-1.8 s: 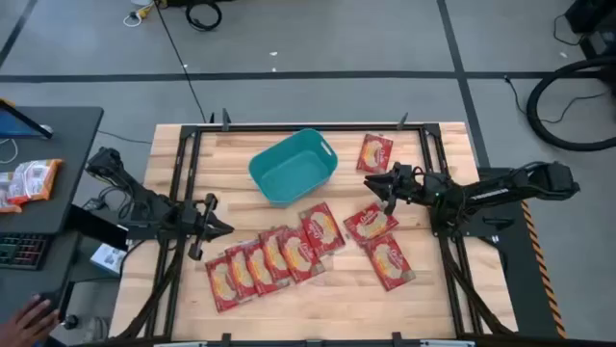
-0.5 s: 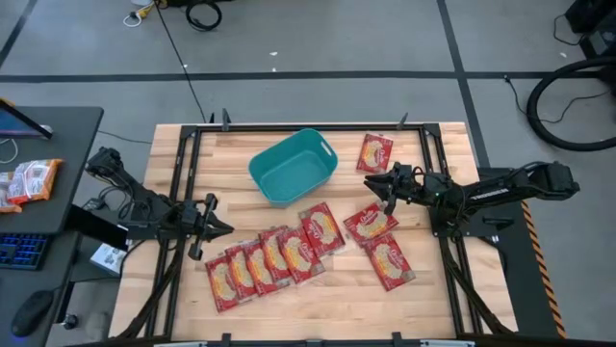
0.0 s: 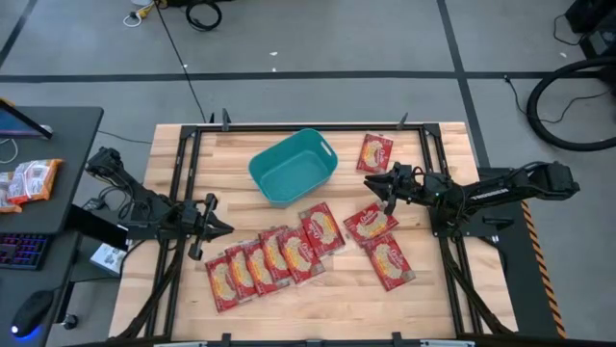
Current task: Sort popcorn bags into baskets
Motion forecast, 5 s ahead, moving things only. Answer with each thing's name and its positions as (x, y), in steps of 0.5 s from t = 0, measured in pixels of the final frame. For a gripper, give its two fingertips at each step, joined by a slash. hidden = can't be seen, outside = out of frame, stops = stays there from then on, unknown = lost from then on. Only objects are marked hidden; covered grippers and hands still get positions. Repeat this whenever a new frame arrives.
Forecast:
robot's left gripper: (233, 230)/(233, 232) (232, 228)/(231, 230) (223, 218)/(222, 220) (223, 209)/(222, 210) (229, 197)/(228, 206) (243, 194)/(244, 203) stops
robot's right gripper: (363, 181)/(365, 176) (364, 180)/(365, 176) (367, 171)/(366, 166) (339, 174)/(339, 168) (355, 173)/(356, 167) (359, 190)/(360, 185) (373, 174)/(375, 169) (366, 174)/(372, 164) (359, 172)/(364, 160) (364, 171)/(369, 159) (368, 168)/(370, 164)

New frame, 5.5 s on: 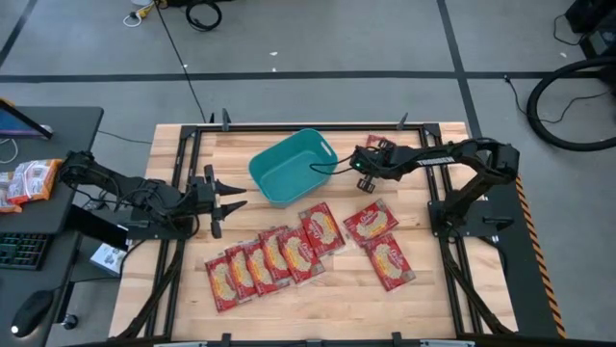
red popcorn bag: (377, 154) hidden (359, 134) (335, 136) (323, 149) (311, 165) (300, 175) stops
robot's right gripper: (370, 164)/(370, 163) (369, 150)/(369, 150) (355, 135)/(355, 135) (335, 128)/(335, 128) (311, 141)/(311, 141) (312, 152)/(312, 151) (291, 165)/(295, 159) (319, 189)/(320, 181) (307, 196)/(308, 187) (304, 199)/(304, 191) (294, 195)/(295, 186)

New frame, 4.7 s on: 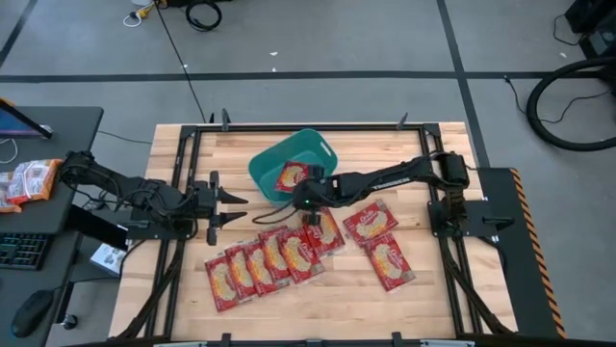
red popcorn bag: (299, 179) (300, 179) (301, 179) (301, 179) (301, 179) (301, 179) (301, 179) (297, 177) (292, 173) (289, 167) (288, 174)
robot's right gripper: (301, 198)/(301, 190) (299, 191)/(300, 183) (308, 180)/(310, 173) (308, 186)/(309, 178) (302, 195)/(302, 187) (298, 199)/(298, 191) (302, 199)/(303, 192) (301, 195)/(301, 195) (291, 177)/(291, 177) (279, 172)/(279, 172) (282, 184)/(283, 179)

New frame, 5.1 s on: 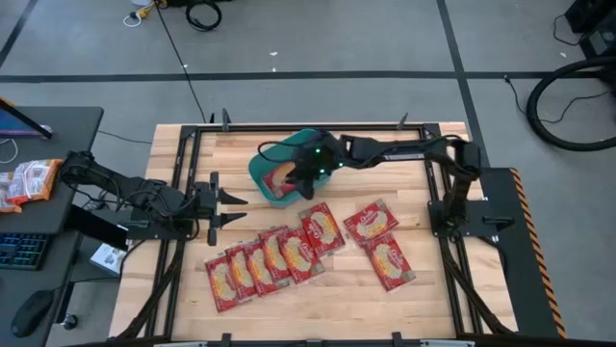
red popcorn bag: (371, 223) (371, 223) (371, 223) (371, 223) (371, 223) (371, 223) (371, 223) (371, 223) (367, 219) (363, 215) (362, 213)
robot's left gripper: (248, 203)/(248, 214) (263, 229)/(261, 240) (273, 241)/(271, 251) (273, 238)/(272, 248) (273, 237)/(272, 247) (274, 233)/(273, 243) (274, 230)/(274, 240) (274, 230)/(274, 240) (275, 230)/(274, 240) (293, 237)/(291, 250) (285, 238)/(283, 252)
robot's right gripper: (285, 186)/(286, 180) (308, 212)/(309, 205) (327, 232)/(329, 224) (350, 243)/(353, 234) (362, 260)/(369, 247) (367, 269)/(375, 257) (373, 274)/(381, 263) (378, 273)/(385, 262) (381, 270)/(382, 269) (372, 260)/(372, 260) (356, 239)/(356, 239)

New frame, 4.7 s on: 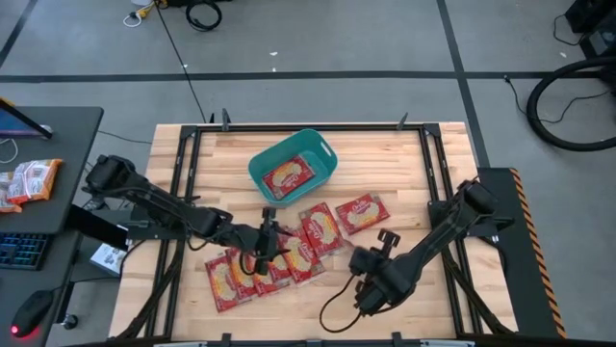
red popcorn bag: hidden hidden hidden (354, 263) (353, 260) (353, 258) (352, 254) stops
robot's left gripper: (293, 236)/(291, 250) (277, 239)/(275, 254) (271, 247)/(268, 260) (272, 245)/(269, 258) (272, 245)/(269, 258) (271, 246)/(269, 260) (271, 246)/(268, 259) (270, 246)/(268, 259) (265, 247)/(263, 260) (268, 247)/(265, 260) (271, 243)/(269, 257)
robot's right gripper: (368, 254)/(368, 254) (348, 233)/(349, 232) (352, 243)/(353, 235) (355, 269)/(358, 256) (356, 266)/(361, 250) (359, 259)/(359, 258) (354, 250)/(354, 250) (351, 241)/(351, 241) (336, 232)/(336, 230) (348, 247)/(348, 238) (358, 252)/(358, 243)

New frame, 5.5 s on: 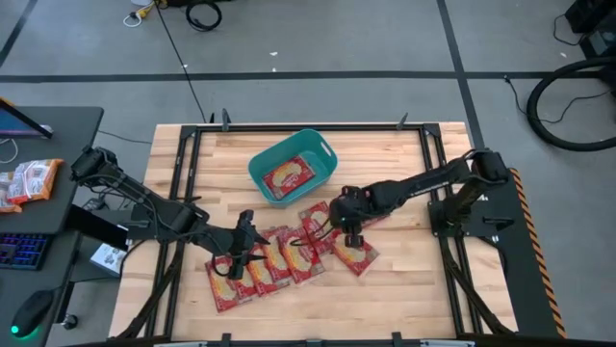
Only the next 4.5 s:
red popcorn bag: (351, 250) (352, 251) (353, 252) (354, 252) (351, 247) (345, 240) (339, 241) (329, 239) (325, 241) (311, 226)
robot's left gripper: (270, 245)/(268, 258) (269, 244)/(267, 258) (270, 244)/(267, 258) (270, 244)/(267, 258) (270, 244)/(267, 258) (278, 239)/(277, 253) (305, 231)/(306, 248) (323, 228)/(325, 245) (325, 233)/(325, 235) (313, 222)/(312, 224)
robot's right gripper: (341, 228)/(341, 219) (342, 226)/(341, 218) (343, 226)/(343, 217) (349, 231)/(348, 219) (350, 225)/(350, 223) (344, 213)/(344, 213) (343, 219)/(343, 219) (336, 221)/(336, 221) (335, 227)/(335, 226) (349, 226)/(350, 218)

